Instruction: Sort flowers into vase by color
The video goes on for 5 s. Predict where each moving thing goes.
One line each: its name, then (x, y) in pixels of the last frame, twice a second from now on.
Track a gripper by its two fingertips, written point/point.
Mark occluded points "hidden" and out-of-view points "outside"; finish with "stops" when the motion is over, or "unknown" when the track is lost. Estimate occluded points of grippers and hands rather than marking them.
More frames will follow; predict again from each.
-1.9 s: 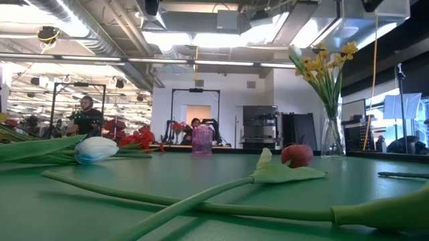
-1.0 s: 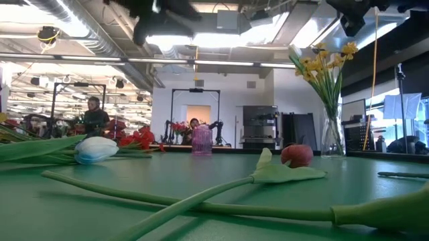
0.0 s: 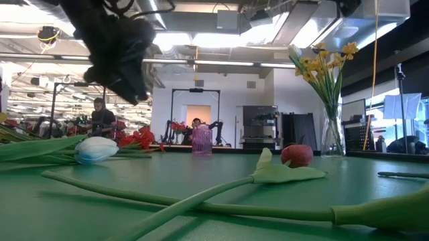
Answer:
red flower bunch: (134, 142) (134, 142) (134, 142) (134, 142) (134, 142) (134, 142) (134, 141) (141, 137) (166, 99) (200, 51) (224, 24)
robot's left gripper: (136, 105)/(144, 100) (112, 113)/(123, 113) (111, 118)/(122, 119) (109, 132)/(120, 135) (109, 147)/(120, 151) (109, 151)/(119, 155) (112, 154)/(118, 156) (113, 152)/(113, 152) (142, 110)/(143, 110) (209, 40)/(209, 40) (225, 48)/(225, 48)
robot's right gripper: outside outside outside/(386, 17) (409, 24)/(389, 41) (408, 23)/(388, 41) (399, 20)/(381, 38) (398, 3)/(379, 26) (393, 4)/(376, 26) (390, 5)/(374, 26) (381, 6)/(367, 26) (374, 18)/(363, 34)

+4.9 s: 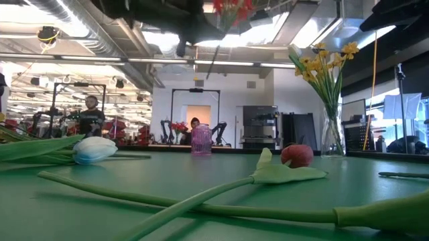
red flower bunch: (226, 20) (218, 40) (212, 56) (211, 55) (210, 59) (214, 77) (215, 83) (211, 88) (210, 90) stops
robot's left gripper: (224, 38)/(224, 38) (222, 69)/(222, 69) (209, 77)/(209, 77) (208, 74)/(208, 74) (210, 81)/(210, 81) (212, 95)/(212, 95) (212, 100)/(214, 98) (206, 105)/(211, 102) (187, 67)/(192, 64) (169, 36)/(165, 22) (195, 60)/(192, 35)
robot's right gripper: (374, 13)/(363, 30) (374, 33)/(365, 46) (381, 33)/(372, 50) (378, 33)/(368, 49) stops

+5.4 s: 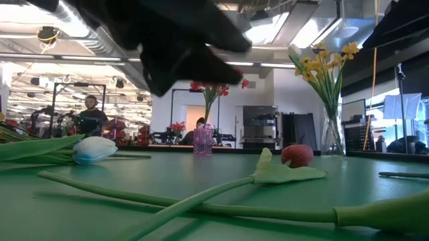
red tulip: (261, 177) (261, 177) (261, 177) (262, 177) (262, 173) (259, 157) (256, 159) (260, 155) (255, 130) (248, 101) (246, 93)
robot's left gripper: (241, 81)/(247, 55) (230, 123)/(238, 108) (217, 123)/(222, 111) (174, 41)/(172, 26) (157, 75)/(156, 63) (160, 72)/(159, 59) (165, 74)/(165, 63) (167, 75)/(168, 65) (186, 89)/(187, 86) (186, 99)/(185, 102) (181, 106)/(180, 109)
robot's right gripper: (376, 32)/(366, 47) (361, 29)/(350, 46) (316, 100)/(301, 106) (291, 141)/(278, 141) (289, 162)/(278, 155) (284, 165)/(282, 159) (291, 167)/(289, 162) (296, 165)/(295, 164) (293, 131)/(292, 130) (288, 85)/(286, 85) (290, 87)/(289, 87)

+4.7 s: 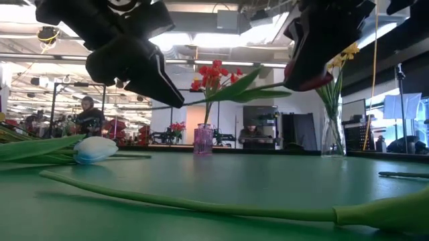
red tulip: (246, 92) (247, 94) (247, 95) (247, 95) (247, 94) (246, 93) (249, 83) (249, 82) (247, 119) (272, 89) (284, 44)
robot's left gripper: (184, 102)/(182, 106) (179, 109)/(178, 110) (177, 111)/(177, 111) (175, 110)/(173, 113) (175, 128)/(173, 134) (173, 131)/(173, 131) (174, 127)/(174, 127) (176, 125)/(176, 125) (181, 122)/(181, 122) (209, 91)/(209, 91) (229, 60)/(229, 60)
robot's right gripper: (289, 86)/(288, 86) (290, 87)/(289, 87) (290, 87)/(289, 87) (290, 87)/(289, 87) (290, 87)/(289, 87) (291, 87)/(290, 87) (301, 80)/(297, 81) (291, 7)/(285, 18) outside outside outside

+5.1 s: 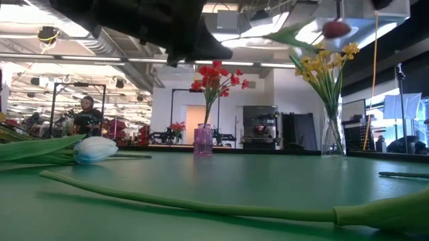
red tulip: (285, 35) hidden hidden hidden hidden hidden (236, 13) (236, 16) (235, 20) stops
robot's left gripper: (232, 54)/(232, 54) (234, 11)/(234, 11) outside outside outside (208, 14)/(209, 3) (211, 18)/(213, 2) (242, 21)/(246, 5) (241, 38)/(245, 27) (243, 33)/(244, 30) (242, 35)/(244, 28)
robot's right gripper: outside outside/(286, 3) outside outside outside outside (247, 3)/(247, 4) (246, 6)/(246, 7) (245, 9)/(245, 10) (245, 11)/(245, 12) (244, 13)/(245, 14)

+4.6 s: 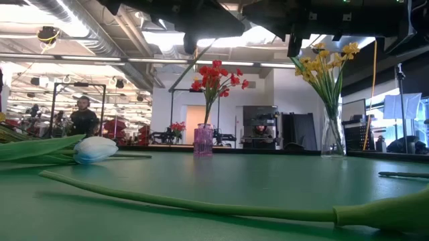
red tulip: (235, 21) (235, 22) (236, 24) (235, 24) (221, 16) (209, 14) (208, 32) (212, 54) (216, 73) (217, 81) (219, 87)
robot's left gripper: (243, 31)/(244, 29) (241, 36)/(243, 31) (242, 34)/(242, 33) (239, 33)/(239, 32) (226, 13)/(226, 13) (210, 20)/(210, 20) (206, 53)/(206, 53) (211, 65)/(211, 65) (214, 83)/(214, 83) (216, 85)/(217, 84) (219, 83)/(220, 82)
robot's right gripper: (245, 11)/(245, 12) (244, 14)/(244, 15) (244, 17)/(244, 19) (243, 8)/(245, 24) (259, 5)/(262, 23) (274, 20)/(278, 34) (275, 28)/(279, 43) (274, 28)/(279, 43) (274, 28)/(279, 43) (275, 31)/(280, 45) (275, 33)/(280, 46)

